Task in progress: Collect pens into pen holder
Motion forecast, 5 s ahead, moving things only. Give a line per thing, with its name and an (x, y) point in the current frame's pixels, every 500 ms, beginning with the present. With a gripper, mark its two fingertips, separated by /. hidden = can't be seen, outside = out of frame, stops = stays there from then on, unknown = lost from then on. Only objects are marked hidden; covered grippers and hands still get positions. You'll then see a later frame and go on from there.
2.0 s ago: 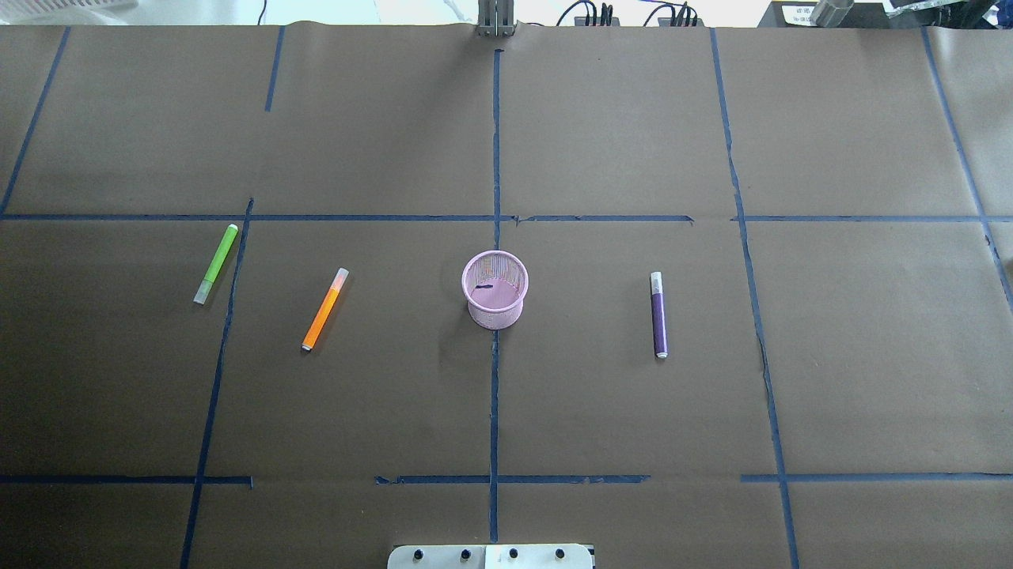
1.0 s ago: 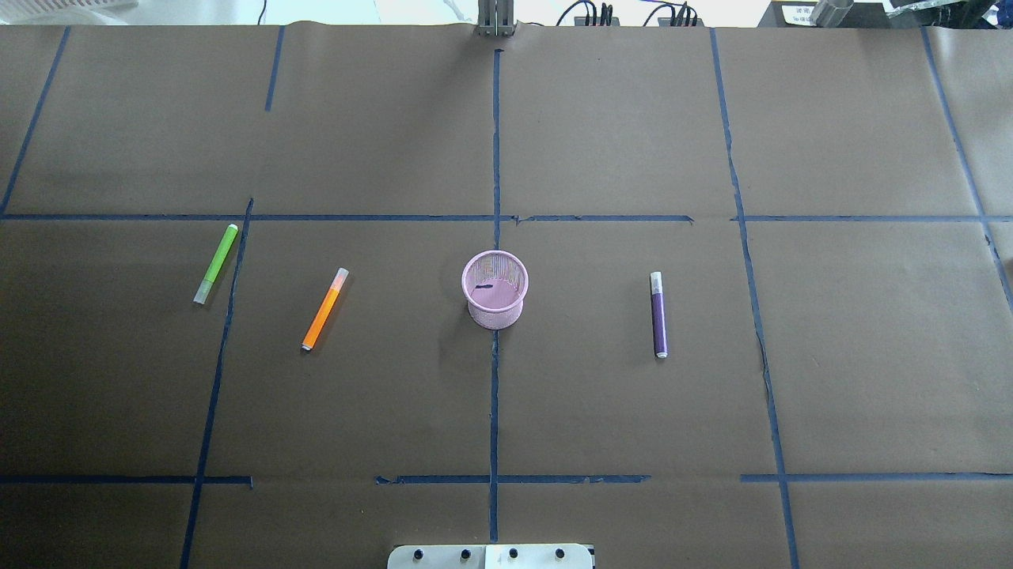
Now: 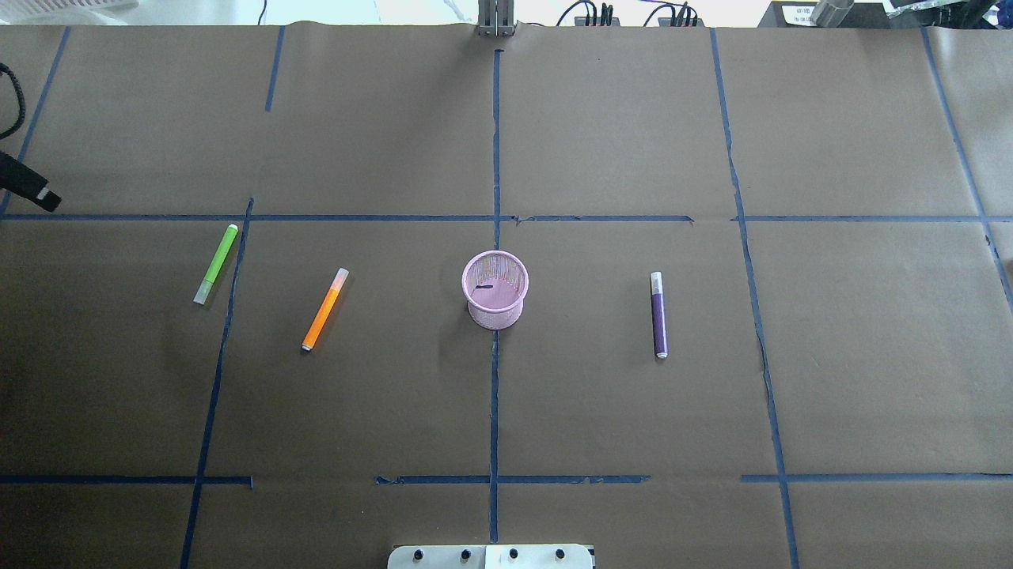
green pen: (215, 264) (215, 264) (215, 264) (215, 264) (215, 264) (215, 264) (215, 264) (264, 214) (313, 163) (372, 133) (454, 154)
robot's left gripper: outside/(50, 206) (111, 207)/(163, 224) (178, 222)/(231, 235) (191, 231)/(237, 243) (196, 240)/(240, 252) (203, 247)/(240, 257) (216, 252)/(231, 256) (232, 235)/(243, 237) (267, 140)/(278, 144) (395, 123)/(405, 130) (462, 150)/(472, 157)

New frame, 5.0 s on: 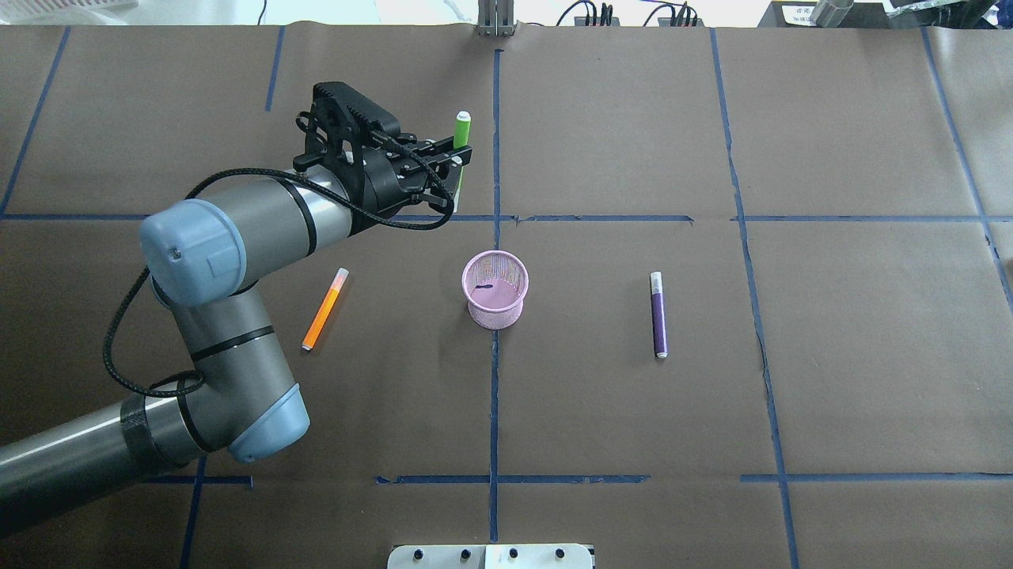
green pen: (457, 155) (487, 216) (494, 240) (499, 253) (486, 279) stops
robot's left gripper: (462, 151)/(473, 158) (485, 198)/(495, 204) (495, 223)/(505, 230) (497, 234)/(513, 244) (475, 222)/(525, 256) (462, 171)/(514, 201) (408, 109)/(459, 132) (365, 107)/(418, 128) (345, 114)/(397, 136) stops

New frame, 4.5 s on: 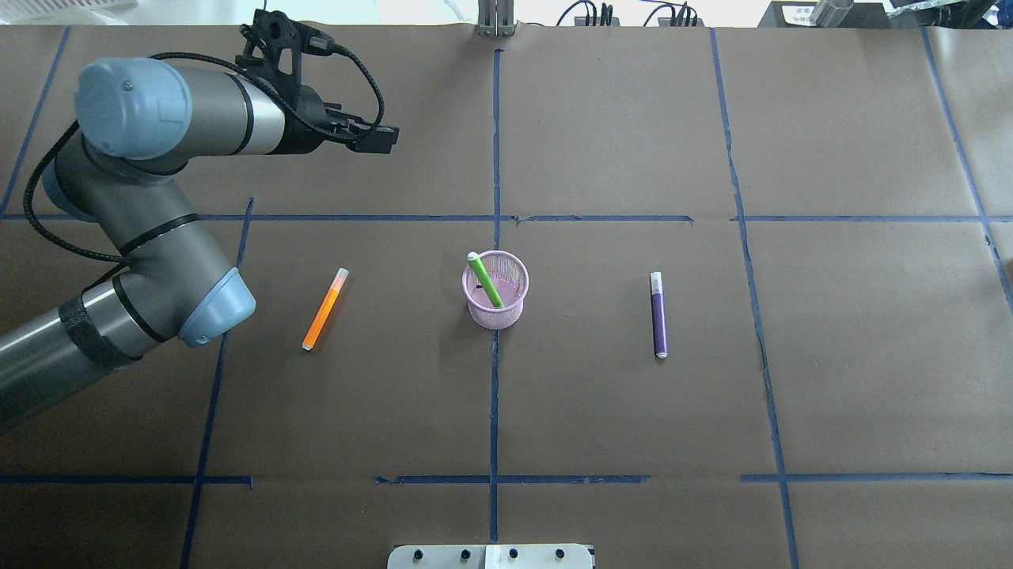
yellow pen: hidden hidden hidden hidden hidden (1008, 232) (950, 137) (834, 99) (632, 151) (551, 191) (497, 224)
robot's left gripper: (343, 114)/(395, 136) (343, 114)/(395, 135) (343, 114)/(395, 136) (342, 115)/(395, 136) (343, 115)/(395, 137) (326, 152)/(376, 172) (303, 204)/(356, 222) (305, 238)/(356, 256) (304, 244)/(355, 262) stops
robot's right gripper: outside outside outside outside outside (987, 193)/(994, 189) (940, 111)/(949, 108) (770, 70)/(779, 67) (617, 124)/(627, 121) (509, 188)/(521, 184) (485, 196)/(497, 193)

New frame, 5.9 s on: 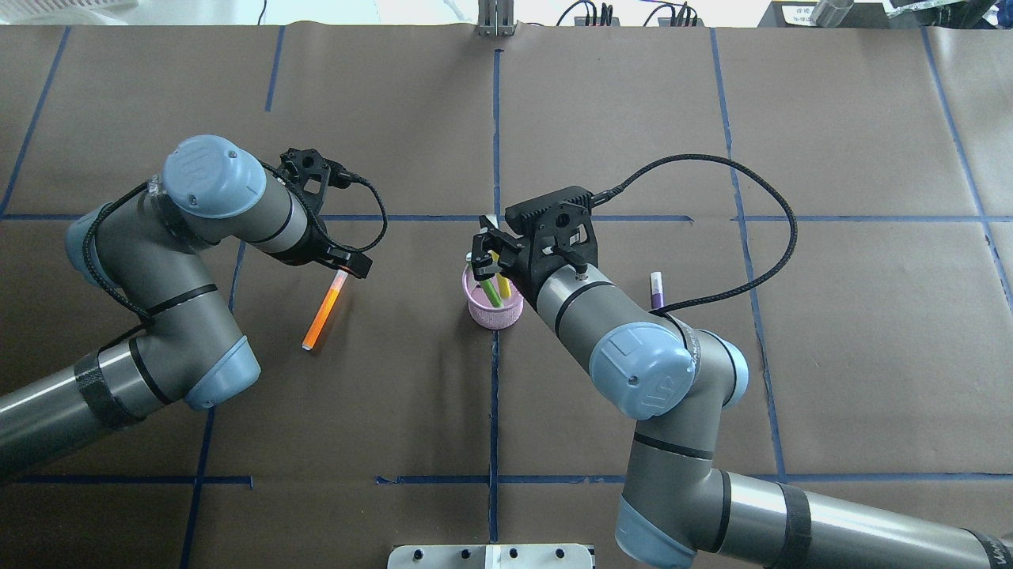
yellow pen: (499, 258) (492, 280) stops
orange pen: (324, 310) (324, 310) (324, 310) (324, 310) (324, 310) (324, 310) (324, 310) (325, 310) (329, 300) (341, 269) (372, 221)
robot's left gripper: (310, 254)/(360, 273) (314, 261)/(364, 280) (315, 263)/(365, 281) (313, 268)/(363, 286) (313, 275)/(360, 292) (319, 280)/(354, 293) (324, 286)/(352, 296) (334, 290)/(346, 294) (341, 282)/(351, 285) (354, 235)/(364, 239) (396, 181)/(406, 186)
robot's right gripper: (484, 221)/(504, 215) (459, 223)/(517, 204) (503, 196)/(566, 187) (615, 180)/(684, 181) (646, 179)/(716, 184) (648, 175)/(718, 181) (647, 173)/(717, 179) (646, 171)/(717, 177) (652, 170)/(722, 177) (676, 186)/(745, 194) (689, 207)/(756, 216)

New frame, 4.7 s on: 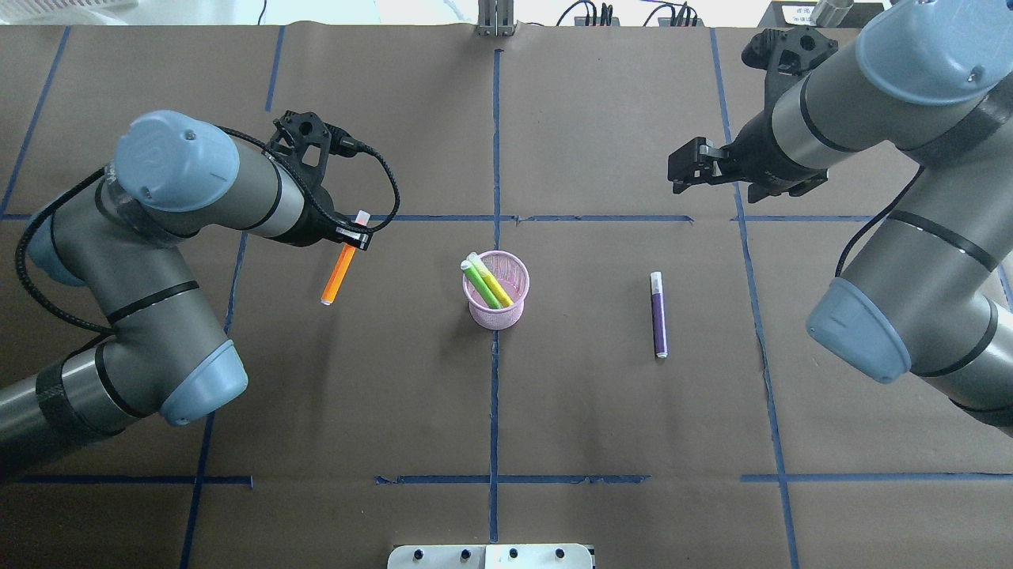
orange pen: (345, 258) (395, 215) (458, 204) (496, 213) (504, 229) (504, 246) (505, 270) stops
robot's left gripper: (367, 213)/(377, 218) (412, 170)/(421, 175) (463, 178)/(472, 184) (506, 190)/(515, 195) (507, 210)/(516, 215) (508, 224)/(517, 229) (494, 221)/(524, 241) (479, 206)/(526, 236) (438, 154)/(487, 182) (337, 120)/(383, 145) (295, 121)/(336, 148)
robot's right gripper: (682, 192)/(750, 200) (694, 217)/(761, 226) (706, 234)/(771, 235) (703, 237)/(767, 233) (700, 239)/(765, 235) (699, 240)/(763, 236) (699, 240)/(764, 237) (695, 248)/(758, 244) (676, 274)/(738, 268) (632, 283)/(690, 282) (626, 288)/(683, 288)

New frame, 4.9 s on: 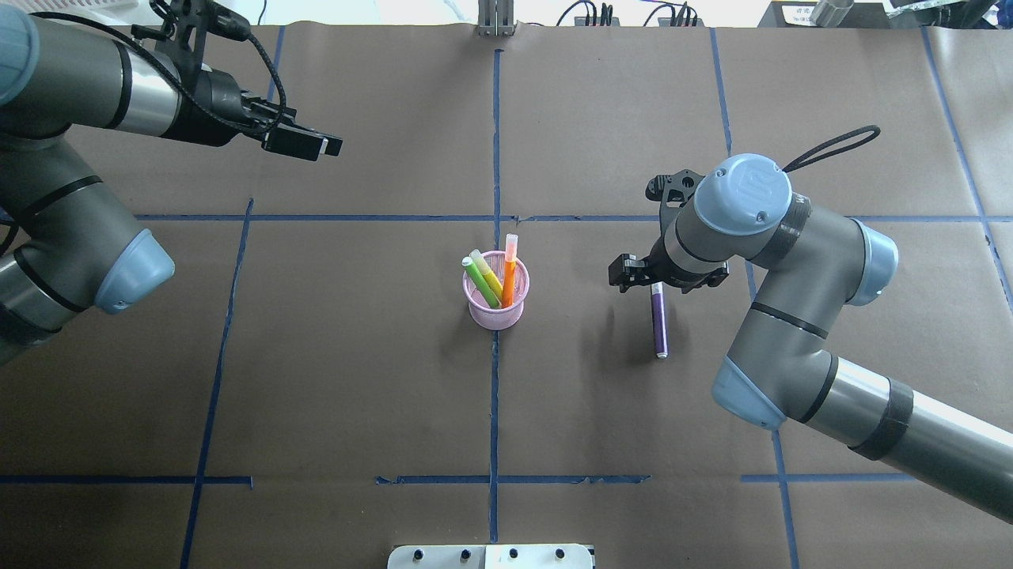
purple pen: (658, 315) (658, 315) (658, 315) (658, 315) (660, 313) (654, 297) (620, 215) (567, 168) (526, 193) (508, 235) (502, 242)
robot's left gripper: (298, 119)/(340, 147) (292, 121)/(333, 149) (289, 122)/(330, 151) (286, 124)/(326, 154) (283, 127)/(323, 157) (276, 127)/(317, 157) (252, 137)/(293, 167) (235, 143)/(277, 172) (215, 156)/(256, 185) (199, 168)/(241, 197) (197, 171)/(239, 200)
robot's right gripper: (624, 287)/(681, 287) (631, 289)/(686, 290) (634, 291)/(685, 292) (640, 293)/(677, 293) (652, 292)/(662, 292) (643, 269)/(654, 269) (619, 197)/(631, 198) (565, 121)/(578, 121) (511, 180)/(524, 179) (500, 211)/(513, 208) (492, 220)/(504, 217)

